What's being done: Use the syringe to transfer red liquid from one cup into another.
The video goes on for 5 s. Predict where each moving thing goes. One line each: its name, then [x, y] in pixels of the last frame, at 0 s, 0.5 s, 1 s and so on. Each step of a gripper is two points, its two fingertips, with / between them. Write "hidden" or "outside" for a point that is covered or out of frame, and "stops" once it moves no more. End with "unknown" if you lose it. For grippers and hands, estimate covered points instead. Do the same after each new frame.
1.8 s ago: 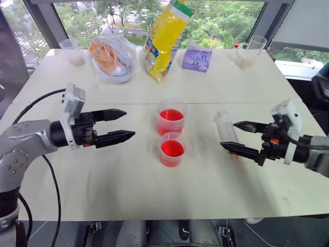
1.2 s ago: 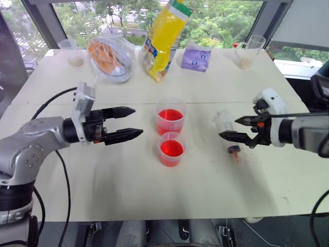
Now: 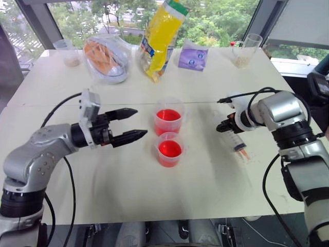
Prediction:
clear plastic syringe: [231, 134] [197, 47] [176, 77] [169, 101] [168, 102] [167, 103] [167, 102] [167, 101] [166, 100] [164, 100] [166, 104]
left gripper: [138, 111]/[148, 131] [132, 88]/[141, 109] [129, 84]/[138, 105] [143, 68]/[155, 89] [156, 67]/[166, 82] [164, 78]/[167, 84] [164, 76]/[167, 80] [164, 74]/[166, 77] [159, 67]/[165, 76] [152, 58]/[162, 76] [149, 58]/[156, 76]
right gripper: [216, 129]/[226, 123] [184, 38]/[197, 31] [166, 70]/[178, 66] [158, 98]/[171, 91] [157, 101]/[170, 93] [156, 103]/[168, 95] [156, 102]/[169, 94] [157, 102]/[169, 93] [155, 100]/[168, 91] [152, 100]/[165, 91] [154, 106]/[167, 96]

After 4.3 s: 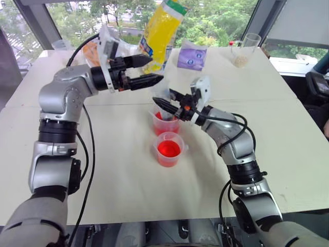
clear plastic syringe: [163, 99] [165, 102] [167, 106] [168, 108] [167, 110] [166, 112] [166, 114] [167, 113] [172, 109] [198, 110] [223, 111]
left gripper: [153, 59]/[164, 77] [150, 58]/[158, 76] [147, 57]/[152, 75] [148, 65]/[151, 81] [155, 72]/[158, 82] [162, 79]/[165, 84] [162, 84]/[164, 88] [164, 83]/[165, 94] [163, 79]/[164, 102] [152, 87]/[154, 108] [141, 94]/[145, 114]
right gripper: [152, 98]/[164, 89] [153, 104]/[166, 94] [155, 109]/[168, 99] [155, 113]/[169, 102] [155, 115]/[168, 104] [154, 117]/[167, 105] [153, 116]/[166, 104] [153, 113]/[167, 101] [160, 108]/[172, 97] [186, 106]/[197, 99] [213, 104]/[222, 100]

